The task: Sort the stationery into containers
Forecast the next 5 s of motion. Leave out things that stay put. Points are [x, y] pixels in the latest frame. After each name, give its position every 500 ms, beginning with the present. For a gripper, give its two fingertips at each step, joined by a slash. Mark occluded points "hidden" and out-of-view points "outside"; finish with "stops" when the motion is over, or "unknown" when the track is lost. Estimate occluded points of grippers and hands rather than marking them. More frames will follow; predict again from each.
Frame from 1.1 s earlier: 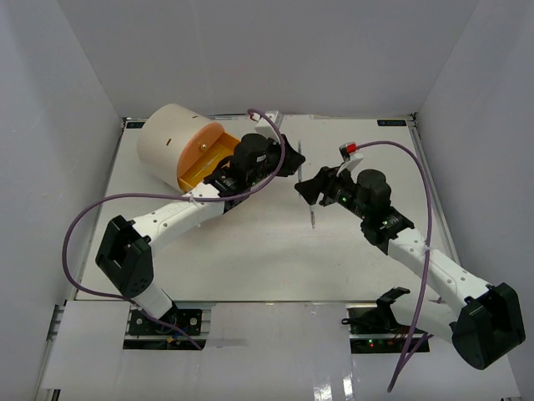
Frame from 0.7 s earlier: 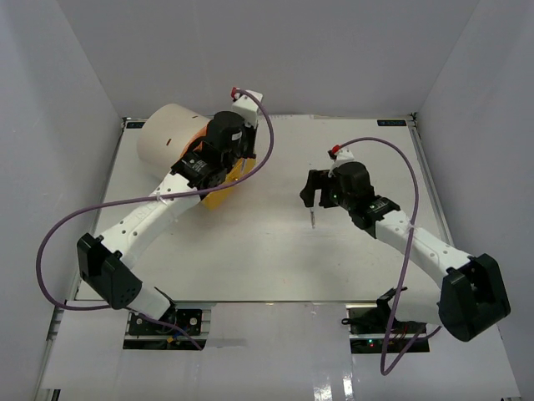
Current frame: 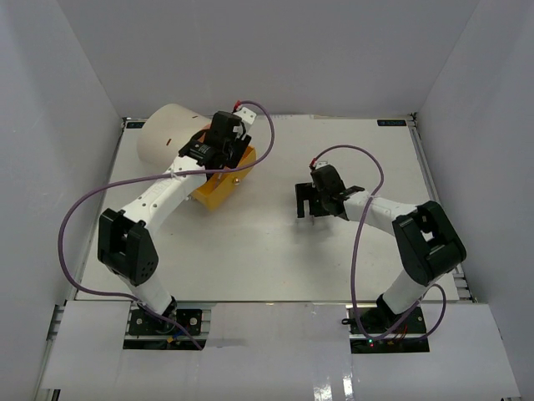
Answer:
grey and white pen: [222, 170] hidden hidden hidden hidden hidden hidden [214, 171] [214, 171] [211, 167] [209, 165]
grey and white pen: [311, 210] [311, 209] [300, 186] [293, 180] [286, 176] [281, 173] hidden [208, 173] [208, 173] [206, 171] [204, 170]
yellow drawer with brass knob: [217, 171] [217, 171] [217, 171] [217, 171] [217, 171] [217, 171] [217, 171] [217, 171] [217, 171] [212, 168] [204, 163]
robot's left gripper: [213, 146]/[231, 156] [223, 132]/[252, 140] [254, 160]/[275, 163] [285, 169]/[305, 172] [296, 168]/[297, 168] [263, 141]/[266, 142] [223, 147]/[226, 149] [205, 132]/[230, 145] [142, 114]/[172, 109] [157, 131]/[184, 126] [158, 136]/[185, 131]
robot's right gripper: [299, 212]/[323, 209] [309, 214]/[315, 213] [303, 200]/[305, 200] [289, 188]/[290, 187] [285, 190]/[290, 187] [283, 196]/[302, 188] [283, 204]/[303, 194] [266, 205]/[284, 190] [237, 194]/[253, 177] [223, 192]/[239, 175] [212, 187]/[227, 169]

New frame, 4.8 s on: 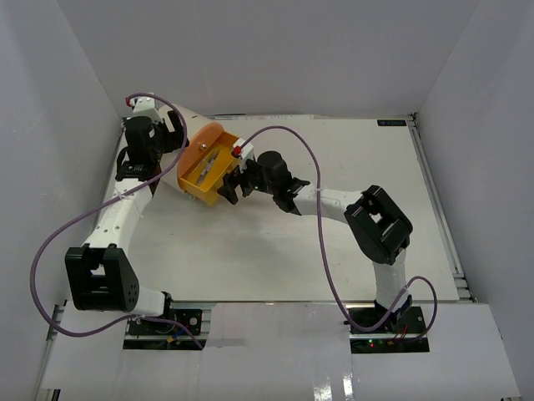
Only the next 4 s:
yellow drawer with brass knob: [209, 166] [198, 160] [193, 157] [192, 156] stops
robot's left gripper: [158, 134]/[184, 130] [159, 136]/[185, 131] [159, 136]/[186, 132] [159, 137]/[185, 132] [159, 138]/[185, 132] [154, 139]/[181, 133] [131, 161]/[164, 157] [123, 194]/[157, 189] [131, 202]/[163, 197]
robot's right gripper: [217, 191]/[233, 173] [205, 184]/[220, 167] [199, 179]/[214, 162] [196, 172]/[212, 156] [214, 174]/[232, 157] [290, 153]/[320, 142] [371, 169]/[408, 167] [377, 183]/[414, 180] [375, 185]/[411, 182]

